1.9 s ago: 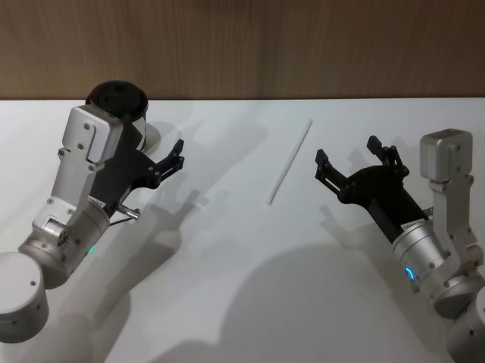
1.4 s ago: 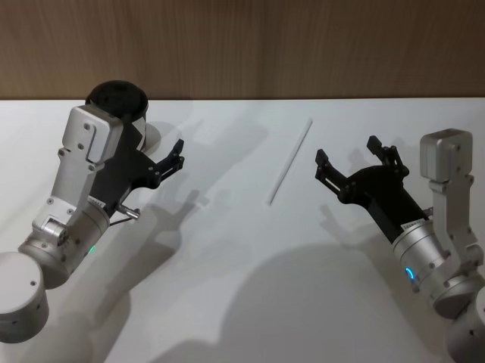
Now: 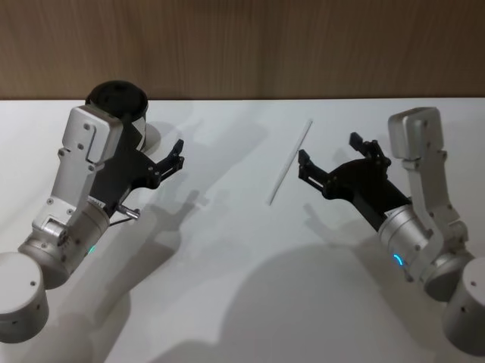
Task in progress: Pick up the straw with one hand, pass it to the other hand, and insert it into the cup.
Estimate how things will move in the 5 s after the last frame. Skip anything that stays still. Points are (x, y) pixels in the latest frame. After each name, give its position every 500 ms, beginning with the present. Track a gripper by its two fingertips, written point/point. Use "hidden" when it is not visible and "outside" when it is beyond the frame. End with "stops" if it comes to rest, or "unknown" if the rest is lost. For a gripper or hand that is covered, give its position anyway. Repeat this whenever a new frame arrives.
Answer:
white straw: (290, 162) (290, 162) (290, 162) (290, 162) (290, 162) (292, 160) (293, 159) (289, 158) (284, 156) (281, 130) (268, 84)
robot's right gripper: (303, 154)/(353, 136) (283, 163)/(328, 145) (280, 163)/(323, 146) (278, 162)/(319, 147) (273, 165)/(314, 151) (271, 168)/(312, 154) (279, 169)/(305, 159) (287, 169)/(296, 166) (295, 169)/(297, 168) (299, 150)/(300, 149) (291, 110)/(292, 109)

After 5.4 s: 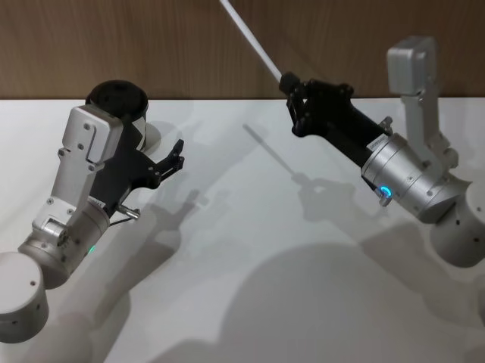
white straw: (256, 47) (252, 24) (249, 14) (246, 5) (244, 2) stops
robot's left gripper: (129, 116)/(179, 142) (129, 116)/(179, 142) (129, 116)/(179, 142) (128, 114)/(178, 140) (133, 95)/(184, 119) (143, 64)/(192, 85) (159, 37)/(199, 52) (167, 24)/(196, 32) (185, 19)/(205, 21) (199, 7)/(213, 8) outside
robot's right gripper: (284, 78)/(286, 77) (284, 40)/(285, 39) (280, 27)/(281, 26) (269, 29)/(270, 28) (266, 30)/(267, 29) stops

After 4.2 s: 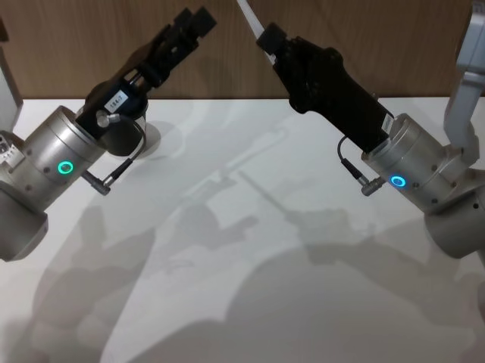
white straw: (242, 2) (242, 2) (242, 2) (242, 2) (242, 2) (242, 2) (239, 3) (233, 5) (220, 10) (207, 16) (181, 21)
robot's left gripper: (192, 13)/(209, 14) (204, 1)/(217, 2) outside outside outside outside outside outside outside outside outside
robot's right gripper: (265, 30)/(266, 29) (265, 30)/(266, 29) (265, 30)/(266, 29) (265, 30)/(266, 29) (265, 30)/(266, 29) (265, 30)/(266, 29) (265, 30)/(266, 29) (262, 30)/(266, 26) (251, 34)/(269, 18) (246, 42)/(276, 14) (246, 42)/(276, 14)

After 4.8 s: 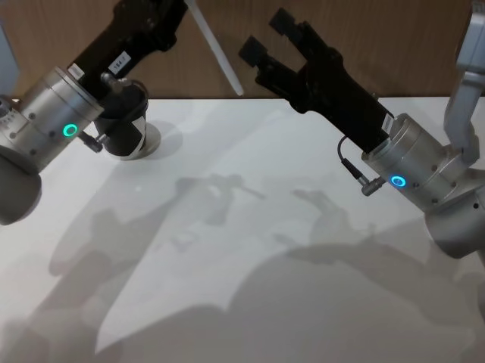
white straw: (199, 19) (156, 23) (112, 27) (73, 33) (55, 42) (53, 35) (56, 35) (66, 35) (83, 33) (92, 34) (102, 35)

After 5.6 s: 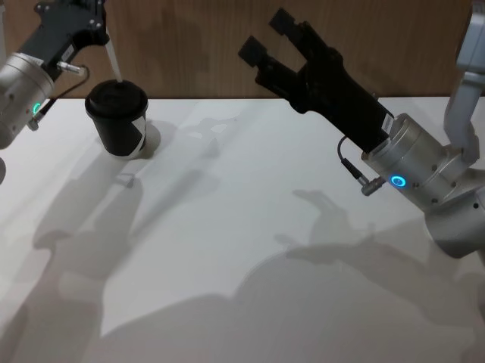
white straw: (107, 38) (108, 40) (108, 42) (109, 45) (111, 46) (112, 47) (113, 50) (112, 56) (123, 54) (127, 63) (127, 66)
robot's left gripper: outside outside outside outside outside outside (106, 6)/(108, 6) (107, 13)/(109, 14) (101, 14)/(120, 20) (76, 9)/(121, 21) (68, 23)/(119, 37)

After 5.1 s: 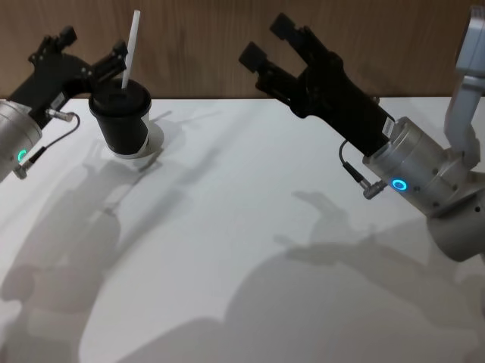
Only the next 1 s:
robot's left gripper: (72, 29)/(122, 44) (100, 63)/(146, 81) (124, 85)/(166, 104)
robot's right gripper: (246, 47)/(277, 18) (258, 84)/(289, 54) (273, 107)/(303, 76)

